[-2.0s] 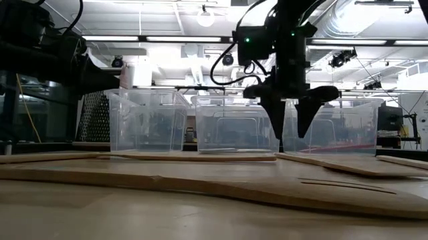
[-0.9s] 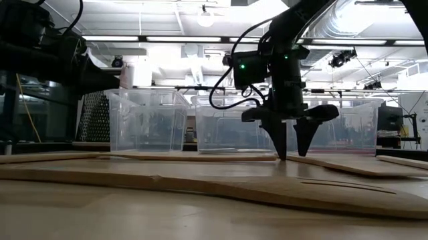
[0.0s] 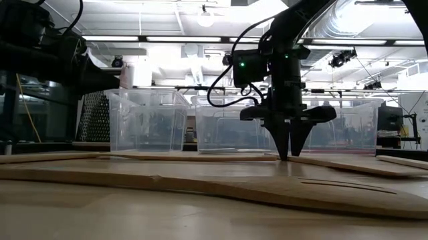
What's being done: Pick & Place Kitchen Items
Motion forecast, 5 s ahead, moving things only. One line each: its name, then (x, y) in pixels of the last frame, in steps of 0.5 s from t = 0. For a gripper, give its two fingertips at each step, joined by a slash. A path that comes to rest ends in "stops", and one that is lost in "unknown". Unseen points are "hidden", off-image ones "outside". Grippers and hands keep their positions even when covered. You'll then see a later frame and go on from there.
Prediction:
flat wooden spatula: (353, 166) (353, 166) (353, 166) (354, 159) (354, 151) (350, 136) (338, 120) (312, 94) (304, 72) (317, 65) (329, 74)
robot's right gripper: (292, 164)/(300, 163) (293, 164)/(300, 163) (293, 164)/(300, 163) (289, 154)/(295, 154) (285, 145)/(291, 145) (280, 138)/(285, 139) (271, 111)/(276, 114) (263, 74)/(267, 77) (275, 44)/(278, 47) (294, 35)/(297, 36) (305, 53)/(308, 52)

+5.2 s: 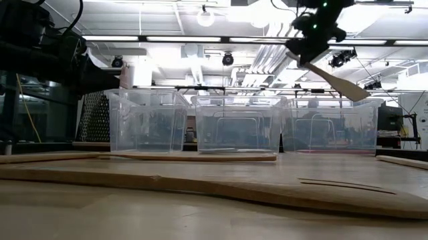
flat wooden spatula: (332, 80) (316, 79) (323, 82) (327, 91) (328, 105) (333, 111) (334, 125) (333, 131) stops
robot's right gripper: (303, 64)/(306, 63) (291, 55)/(295, 54) (292, 52)/(295, 51) (297, 75)/(300, 73) (294, 93)/(297, 91) (298, 102)/(301, 101) (298, 103)/(303, 101) (297, 101)/(303, 99) (299, 91)/(307, 90) (309, 78)/(315, 78) (330, 69)/(334, 70)

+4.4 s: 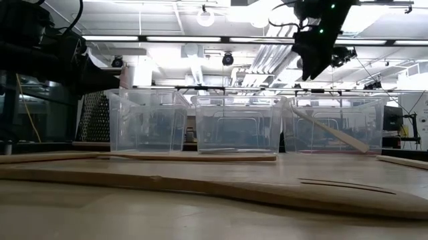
robot's right gripper: (304, 80)/(311, 80) (325, 70)/(330, 70) (345, 67)/(349, 69) (371, 85)/(379, 87) (417, 99)/outside (402, 120)/outside (411, 149)/outside (416, 169)/outside (423, 173)/outside outside outside

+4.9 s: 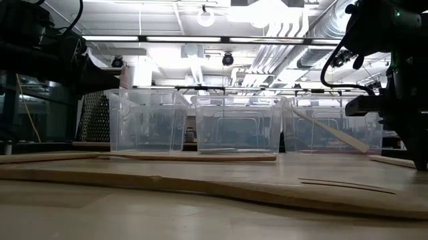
wooden fork: (407, 163) (399, 158) (391, 152) (369, 119) (348, 68) (297, 47) (246, 26) (224, 22) (223, 27) (223, 31) (224, 37)
robot's left gripper: (119, 86)/(119, 82) (119, 86)/(119, 82) (119, 86)/(119, 82) (119, 86)/(119, 82) (119, 85)/(119, 82) (120, 81)/(121, 74) (123, 38)/(121, 28) (159, 25)/outside (195, 19)/outside (214, 23)/outside (216, 21)/outside
robot's right gripper: outside (427, 168)/outside (386, 150)/(400, 155) (359, 115)/(368, 126) (314, 65)/(320, 80) (254, 13)/(256, 29) (224, 3)/(224, 16) (218, 11)/(218, 22) (218, 16)/(218, 26) (218, 19)/(219, 29) (220, 27)/(221, 36)

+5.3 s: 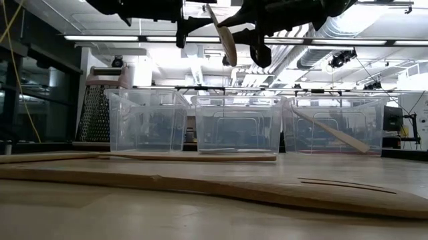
wooden fork: (224, 37) (225, 40) (227, 43) (226, 47) (220, 59) (193, 52) (170, 57) (151, 80) (142, 101) (136, 110) (134, 111)
robot's left gripper: (217, 20)/(218, 2) (219, 25)/(220, 12) (219, 22)/(220, 15) (219, 22)/(220, 14) (212, 42)/(215, 36) (192, 30)/(196, 26) (173, 23)/(178, 20) (168, 47)/(173, 46) (170, 77)/(175, 78) (163, 91)/(168, 91) (157, 93)/(162, 94)
robot's right gripper: (220, 27)/(221, 36) (220, 28)/(222, 37) (221, 31)/(223, 40) (223, 23)/(224, 40) (241, 11)/(241, 33) (258, 14)/(261, 33) (257, 20)/(262, 37) (257, 23)/(262, 39) (273, 53)/(282, 64) (289, 47)/(296, 57) (293, 49)/(299, 58)

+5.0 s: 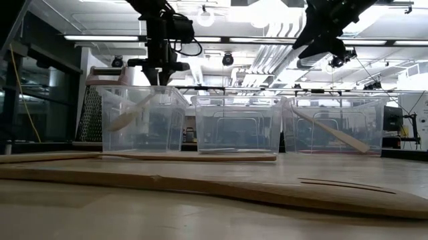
wooden fork: (134, 111) (136, 133) stops
robot's left gripper: (157, 93)/(162, 94) (155, 93)/(164, 94) (167, 77)/(176, 77) (150, 59)/(159, 59) (121, 65)/(132, 64) (76, 83)/(90, 83) (43, 113)/(65, 113) outside/(19, 141) outside outside outside
robot's right gripper: (293, 49)/(299, 58) (297, 51)/(301, 60) (297, 50)/(300, 58) (302, 56)/(305, 64) stops

